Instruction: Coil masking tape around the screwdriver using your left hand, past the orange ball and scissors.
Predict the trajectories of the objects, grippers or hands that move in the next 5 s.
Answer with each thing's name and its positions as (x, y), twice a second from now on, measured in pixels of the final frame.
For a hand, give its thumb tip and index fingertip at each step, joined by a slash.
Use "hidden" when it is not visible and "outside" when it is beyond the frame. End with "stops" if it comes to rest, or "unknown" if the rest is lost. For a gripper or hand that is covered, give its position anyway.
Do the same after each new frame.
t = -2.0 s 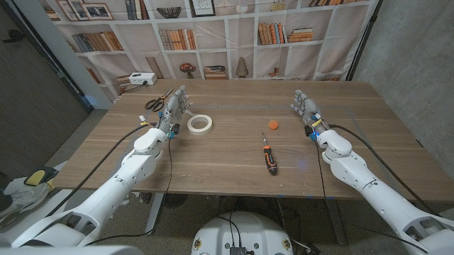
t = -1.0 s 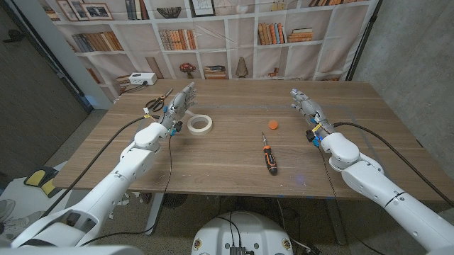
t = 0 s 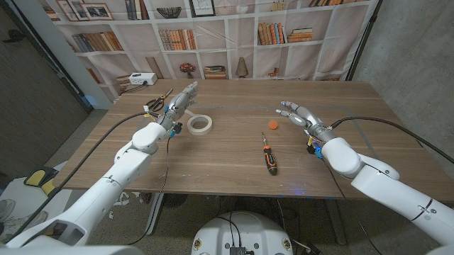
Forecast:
right robot hand: (276, 110)/(281, 103) (273, 122)/(279, 110) (270, 128)/(279, 117) (266, 136)/(277, 125) (263, 145)/(275, 132) (262, 152)/(274, 138) (263, 158)/(275, 144) (265, 162)/(274, 146) (269, 161)/(271, 144) (271, 161)/(267, 143) (269, 162)/(259, 150)

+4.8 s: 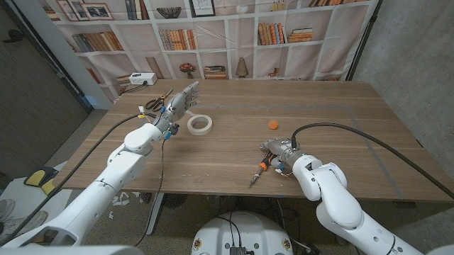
black and orange screwdriver: (265, 162) (259, 162) (255, 160) (255, 157) (256, 149) (260, 133) (262, 128) (265, 122) (266, 117) stops
left robot hand: (197, 103)/(198, 82) (197, 103)/(197, 82) (197, 103)/(198, 81) (197, 102)/(199, 82) (195, 103)/(200, 86) (190, 103)/(203, 98) (194, 111)/(198, 105) (197, 119)/(195, 111) (198, 126)/(197, 116) (200, 130)/(198, 121) (199, 133)/(198, 123)
right robot hand: (270, 162)/(260, 147) (267, 161)/(257, 154) (267, 161)/(256, 153) (266, 160)/(256, 150) (267, 154)/(256, 144) (270, 140)/(260, 128) (273, 134)/(264, 123) (275, 129)/(267, 117) (275, 126)/(267, 113) stops

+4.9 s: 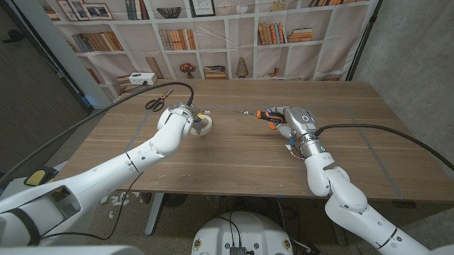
black and orange screwdriver: (266, 116) (267, 116) (268, 117) (269, 117) (266, 124) (261, 137) (263, 140) (264, 140) (264, 141) (262, 140) (261, 139)
white masking tape roll: (200, 125) (200, 123) (201, 122) (200, 120) (198, 114) (197, 106) (195, 101) (194, 98) (194, 98) (196, 97) (197, 94)
left robot hand: (199, 133)/(198, 123) (200, 131)/(197, 120) (200, 128)/(196, 117) (201, 126)/(195, 115) (201, 120)/(194, 109) (200, 112)/(191, 100) (200, 107)/(190, 95) (199, 105)/(189, 92) (199, 106)/(191, 92) (199, 105)/(195, 92) (201, 103)/(197, 90)
right robot hand: (276, 125)/(267, 112) (277, 125)/(268, 112) (278, 125)/(269, 112) (278, 124)/(269, 112) (275, 131)/(266, 120) (271, 143)/(261, 133) (275, 146)/(269, 135) (274, 148)/(270, 135) (271, 146)/(266, 135) (268, 145)/(265, 134) (266, 145)/(264, 133)

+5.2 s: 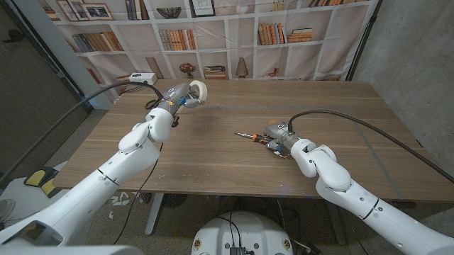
black and orange screwdriver: (260, 139) (258, 129) (252, 122) (247, 114) (242, 110) (238, 107) (235, 104) (237, 104) (239, 103) (240, 103) (242, 98)
white masking tape roll: (198, 93) (203, 84) (210, 77) (217, 69) (223, 66) (227, 71) (233, 74) (233, 73) (230, 71) (230, 72) (233, 75)
left robot hand: (202, 101)/(197, 88) (211, 92)/(203, 81) (217, 83)/(209, 73) (223, 74)/(215, 65) (230, 68)/(221, 61) (233, 72)/(224, 65) (238, 74)/(229, 69) (237, 72)/(229, 68) (235, 71)/(227, 66) (236, 71)/(227, 66) (237, 74)/(229, 70)
right robot hand: (265, 145)/(264, 133) (261, 138)/(262, 125) (256, 131)/(257, 118) (252, 123)/(252, 111) (247, 119)/(247, 106) (242, 115)/(243, 103) (240, 113)/(240, 101) (243, 113)/(241, 101) (245, 112)/(244, 100) (247, 111)/(246, 99) (248, 108)/(248, 96)

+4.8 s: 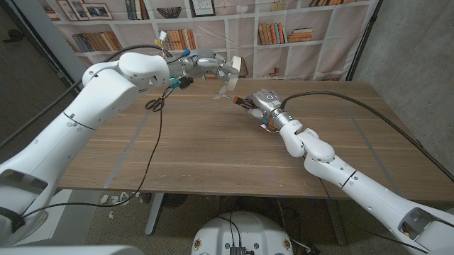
black and orange screwdriver: (240, 101) (245, 94) (249, 86) (252, 82) (254, 79) (255, 79) (252, 87) (249, 95) (246, 101) stops
white masking tape roll: (233, 74) (231, 78) (230, 83) (224, 84) (219, 85) (219, 84) (222, 76) (224, 68) (227, 62) (231, 66) (232, 66)
left robot hand: (238, 72)/(230, 68) (236, 77)/(228, 72) (233, 82)/(227, 76) (228, 83)/(222, 77) (221, 83)/(216, 79) (222, 82)/(216, 78) (225, 74)/(219, 70) (228, 65)/(221, 61) (231, 60)/(224, 55) (235, 64)/(227, 59) (236, 64)/(229, 59)
right robot hand: (248, 110)/(246, 98) (250, 103)/(251, 91) (252, 96)/(255, 84) (253, 93)/(258, 81) (255, 90)/(261, 79) (255, 90)/(262, 79) (254, 97)/(259, 85) (252, 105)/(256, 92) (250, 111)/(252, 98) stops

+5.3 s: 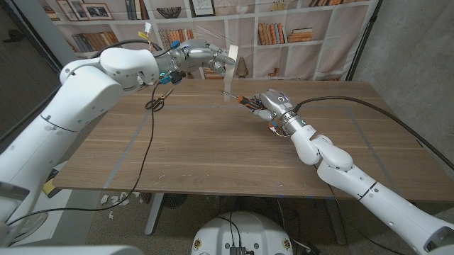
black and orange screwdriver: (246, 101) (246, 102) (245, 103) (244, 98) (243, 94) (243, 91) (241, 81) (240, 78) (242, 76) (245, 74) (248, 73)
white masking tape roll: (231, 63) (230, 65) (229, 68) (228, 72) (226, 75) (224, 76) (221, 78) (218, 77) (216, 77) (214, 77) (212, 77)
left robot hand: (235, 62)/(228, 57) (234, 64)/(227, 59) (233, 66)/(226, 61) (231, 70)/(224, 64) (229, 74)/(223, 68) (228, 76)/(221, 69) (225, 77)/(219, 71) (222, 76)/(216, 70) (219, 75)/(214, 70) (218, 76)/(212, 70) (216, 76)/(210, 71)
right robot hand: (251, 111)/(252, 98) (251, 112)/(252, 99) (251, 112)/(252, 98) (250, 108)/(251, 94) (249, 104)/(250, 89) (246, 100)/(250, 86) (243, 92)/(249, 79) (242, 89)/(248, 77) (244, 85)/(250, 74) (248, 81)/(254, 72) (253, 76)/(258, 70)

